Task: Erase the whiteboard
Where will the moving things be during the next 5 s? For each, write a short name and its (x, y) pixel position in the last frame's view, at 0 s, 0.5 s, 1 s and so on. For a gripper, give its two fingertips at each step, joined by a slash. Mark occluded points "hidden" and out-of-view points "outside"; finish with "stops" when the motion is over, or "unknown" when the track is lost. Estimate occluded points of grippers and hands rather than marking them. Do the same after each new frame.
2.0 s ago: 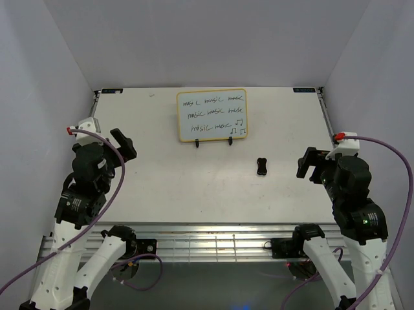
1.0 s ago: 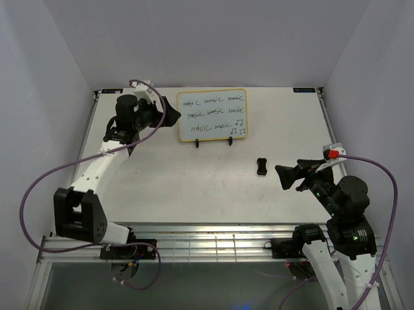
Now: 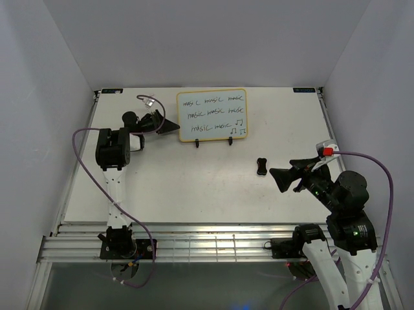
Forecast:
yellow-framed whiteboard: (212, 115) (212, 115) (212, 115) (212, 115) (212, 115) (212, 115) (212, 115) (212, 115) (214, 114) (215, 104) (212, 103)
robot's left gripper: (178, 127)/(180, 127) (191, 127)/(192, 128) (191, 124)/(191, 124) (190, 126)/(190, 126) (189, 124)/(189, 124) (190, 124)/(189, 124) (190, 125)/(190, 125) (190, 124)/(190, 124) (191, 123)/(191, 123) (193, 116)/(193, 116) (191, 102)/(191, 102)

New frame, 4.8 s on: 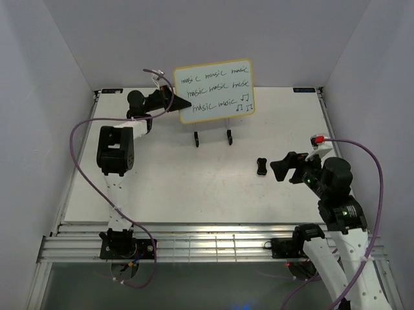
yellow-framed whiteboard: (214, 91) (208, 128) (191, 143) (192, 154) (193, 163) (194, 163) (196, 164) (206, 168) (211, 172) stops
black bone-shaped eraser: (262, 167) (262, 167) (262, 167) (262, 167) (262, 167) (261, 165) (256, 154) (215, 165) (190, 166) (195, 158) (183, 157)
robot's left gripper: (191, 103)/(192, 103) (186, 142)/(186, 142) (170, 168)/(170, 168) (171, 177)/(172, 177) (171, 177)/(171, 177) (171, 177)/(172, 177) (174, 173)/(175, 173) (185, 179)/(185, 180) (189, 181)/(189, 182) stops
robot's right gripper: (272, 162)/(291, 160) (274, 157)/(294, 160) (266, 158)/(285, 160) (257, 165)/(276, 167) (257, 163)/(270, 163) (259, 165)/(265, 165) (259, 157)/(264, 156) (212, 162)/(216, 159) (185, 164)/(189, 160) (191, 157)/(195, 154) (196, 152)/(200, 149)

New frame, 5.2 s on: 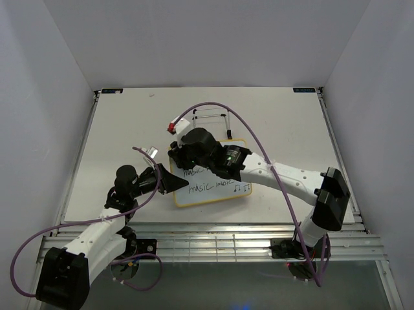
yellow-framed whiteboard: (211, 173) (213, 178) (212, 176) (212, 173) (212, 173) (212, 167) (214, 164) (215, 164) (215, 164) (213, 158) (212, 163)
black bone-shaped eraser: (176, 158) (181, 163) (219, 156) (193, 158) (247, 151) (228, 149) (229, 147) (255, 143) (250, 145) (246, 134) (245, 140)
robot's left gripper: (188, 182)/(189, 182) (190, 185)/(190, 185) (189, 184)/(190, 184) (189, 181)/(190, 181) (190, 180)/(190, 180) (190, 176)/(190, 176) (191, 173)/(191, 173) stops
robot's right gripper: (175, 158)/(179, 155) (187, 161)/(191, 158) (218, 155)/(222, 153) (194, 157)/(197, 154) (247, 149)/(251, 149) (214, 153)/(217, 151) (243, 142)/(247, 142) (253, 141)/(257, 140) (249, 143)/(253, 142) (246, 132)/(250, 131) (244, 139)/(247, 138)

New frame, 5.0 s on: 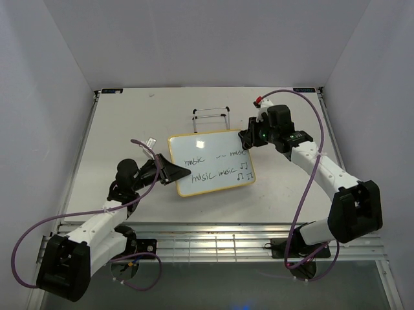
yellow-framed whiteboard: (212, 163) (212, 167) (210, 176) (211, 176) (212, 177) (212, 178) (215, 182) (215, 182) stops
black bone-shaped eraser: (245, 140) (234, 159) (223, 170) (235, 169) (236, 168) (197, 171) (218, 171) (192, 178) (190, 179) (212, 180) (229, 178)
robot's left gripper: (190, 171)/(191, 170) (191, 174)/(192, 173) (191, 182)/(191, 181) (191, 183)/(191, 182) (191, 183)/(192, 182) (191, 184)/(191, 183) (193, 187)/(193, 186) stops
robot's right gripper: (244, 139)/(247, 138) (232, 159)/(236, 158) (221, 170)/(225, 168) (239, 166)/(242, 166) (241, 167)/(244, 166) (195, 170)/(198, 168) (220, 169)/(223, 168) (187, 177)/(189, 174) (190, 181)/(192, 178) (214, 179)/(217, 177) (228, 179)/(231, 178)

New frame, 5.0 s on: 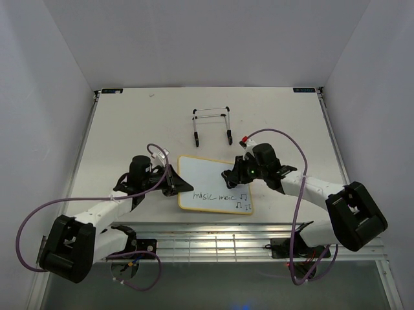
yellow-framed whiteboard: (215, 185) (210, 180) (208, 178) (208, 171) (210, 171) (210, 173) (210, 174) (212, 175) (213, 174) (212, 170) (211, 168)
black bone-shaped eraser: (229, 179) (234, 172) (242, 171) (248, 178) (244, 177) (239, 173) (244, 173) (251, 177) (240, 184) (207, 190) (197, 187)
robot's left gripper: (192, 187)/(193, 187) (188, 182)/(189, 181) (187, 180)/(188, 180) (187, 174)/(188, 174) (190, 176)/(190, 176) (189, 177)/(190, 177) (189, 177)/(190, 176) (191, 179)/(191, 178) (191, 180)/(191, 179) (193, 176)/(193, 176) (193, 176)/(193, 175)
robot's right gripper: (228, 179)/(231, 178) (233, 171)/(236, 171) (242, 170)/(245, 169) (250, 182)/(254, 181) (242, 175)/(246, 174) (239, 172)/(242, 171) (242, 172)/(246, 171) (247, 179)/(250, 178) (240, 171)/(244, 170) (200, 191)/(203, 188) (192, 186)/(195, 184)

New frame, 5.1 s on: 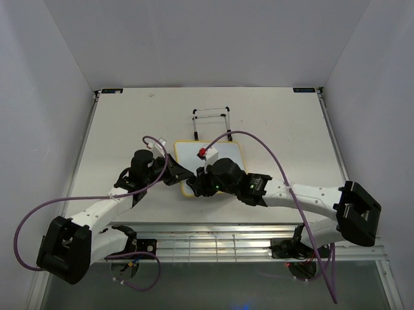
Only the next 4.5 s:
yellow-framed whiteboard: (211, 168) (211, 169) (210, 172) (213, 174) (214, 176) (212, 176) (211, 173) stops
black bone-shaped eraser: (194, 187) (218, 173) (200, 181) (202, 184) (206, 190) (199, 193) (200, 190) (205, 188) (179, 206) (208, 190)
robot's right gripper: (195, 184)/(198, 182) (226, 169)/(230, 168) (198, 180)/(201, 178) (201, 184)/(205, 182) (206, 190)/(209, 188) (197, 195)/(200, 192) (203, 186)/(206, 184) (206, 186)/(209, 184) (175, 210)/(178, 207) (209, 188)/(212, 185)

